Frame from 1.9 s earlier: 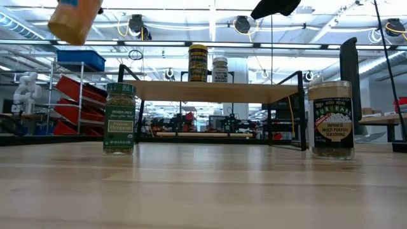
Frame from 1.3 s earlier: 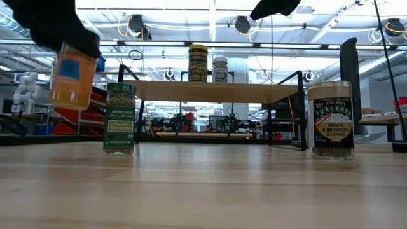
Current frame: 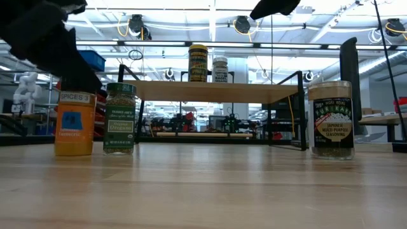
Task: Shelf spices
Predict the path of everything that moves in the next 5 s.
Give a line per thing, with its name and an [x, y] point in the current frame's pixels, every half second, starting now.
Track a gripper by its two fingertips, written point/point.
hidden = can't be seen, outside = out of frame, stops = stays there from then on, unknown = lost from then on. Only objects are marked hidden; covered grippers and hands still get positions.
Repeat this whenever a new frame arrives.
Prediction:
white bagel seasoning jar: [220, 73] [220, 73] [220, 73] [220, 73] [220, 73] [220, 73] [220, 73] [220, 73] [220, 73] [227, 57] [255, 26]
robot's left gripper: [94, 86]/[101, 86] [104, 49]/[110, 40] [121, 24]/[128, 18] [138, 4]/[148, 1] [140, 2]/[149, 3] [145, 3]/[151, 0] stops
robot's right gripper: outside/[253, 17] [236, 3]/[234, 17] [215, 26]/[218, 33] outside/[226, 6] [217, 23]/[219, 32] [216, 45]/[216, 54] [215, 58]/[214, 67] [218, 65]/[216, 72] [219, 68]/[218, 72] [223, 49]/[222, 55] [254, 12]/[252, 22]

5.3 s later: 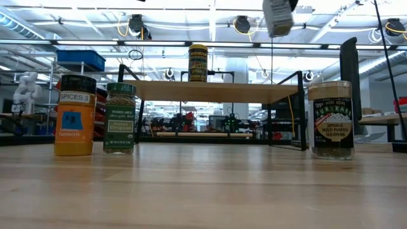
white bagel seasoning jar: [277, 10] [332, 7] [369, 37] [381, 77] [382, 104] [383, 117] [381, 121] stops
robot's left gripper: outside outside outside outside outside outside outside outside [175, 25]/[180, 16] [188, 41]/[194, 32] [195, 52]/[201, 43]
robot's right gripper: outside/[272, 9] outside/[323, 2] [375, 28]/[367, 43] [378, 69]/[372, 77] [374, 97]/[369, 99] [374, 109]/[368, 108] [374, 104]/[367, 105] [369, 84]/[364, 92] [365, 63]/[358, 76] [334, 31]/[329, 45] [331, 26]/[326, 41]

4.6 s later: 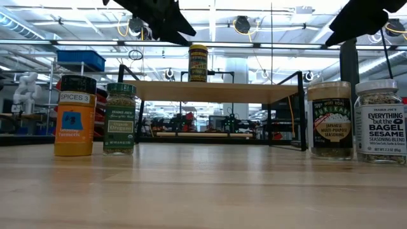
yellow-lidded onion sprinkle jar: [198, 65] [198, 65] [198, 65] [199, 62] [201, 56] [206, 40] [219, 18] [241, 31] [265, 74] [275, 97] [285, 112]
robot's left gripper: [189, 43]/[195, 34] [196, 54]/[201, 44] [202, 59]/[206, 49] [203, 58]/[206, 50] [203, 57]/[206, 50] [215, 23]/[215, 11] outside [250, 14]/outside [273, 56]/[280, 44] [281, 71]/[290, 61] [289, 90]/[299, 84]
robot's right gripper: [333, 29]/[327, 43] [331, 26]/[325, 41] [329, 25]/[324, 40] [329, 26]/[324, 40] [329, 26]/[324, 40] [329, 26]/[324, 40] [322, 24]/[320, 37] [308, 1]/[313, 14] stops

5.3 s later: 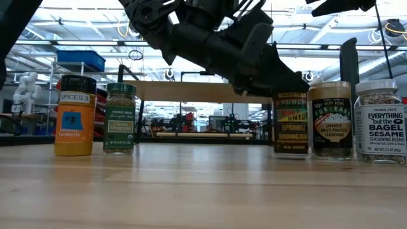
robot's left gripper: [296, 93]/[307, 87] [296, 93]/[307, 87] [294, 93]/[309, 86] [292, 90]/[308, 81] [280, 50]/[292, 34] [244, 22]/outside [189, 20]/outside [143, 40]/[144, 37] [119, 16]/[118, 3] outside outside
robot's right gripper: [308, 1]/[313, 13] [308, 1]/[313, 13] [309, 1]/[313, 13] [308, 3]/[313, 15] [308, 0]/[313, 14] outside/[312, 13] outside outside outside outside outside/[201, 8]

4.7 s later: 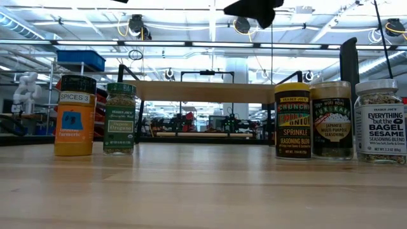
green oregano jar: [120, 119] [120, 119] [120, 119] [120, 119] [120, 119] [120, 119] [120, 119] [121, 119] [127, 119] stops
robot's left gripper: [130, 0]/outside outside [107, 10]/outside [108, 9]/outside [109, 8]/outside [110, 7]/outside [110, 7]/outside [111, 8]/outside stops
robot's right gripper: outside/[224, 10] outside/[181, 6] [149, 17]/[154, 33] [134, 25]/[141, 43] [129, 43]/[137, 59] [127, 45]/[134, 64] [116, 60]/[126, 72] [93, 80]/[107, 86] [103, 83]/[116, 87] [115, 78]/[127, 83] [121, 86]/[129, 90]

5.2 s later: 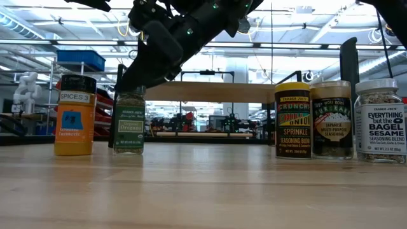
green oregano jar: [130, 119] [130, 119] [129, 118] [134, 105] [163, 64] [210, 24] [243, 26] [253, 45] [265, 58] [272, 65] [274, 65]
robot's left gripper: [112, 9]/outside [112, 10]/outside [112, 9]/outside [113, 8]/outside [113, 8]/outside [115, 5]/outside [115, 4]/outside [116, 2]/outside [118, 7]/outside stops
robot's right gripper: [121, 88]/[127, 90] [123, 97]/[129, 98] [125, 99]/[130, 100] [127, 93]/[132, 96] [154, 33]/[156, 44] [209, 2]/[208, 12] [243, 12]/[241, 19] [252, 42]/[252, 48] [262, 49]/[260, 54] [268, 54]/[265, 60] [270, 56]/[268, 60]

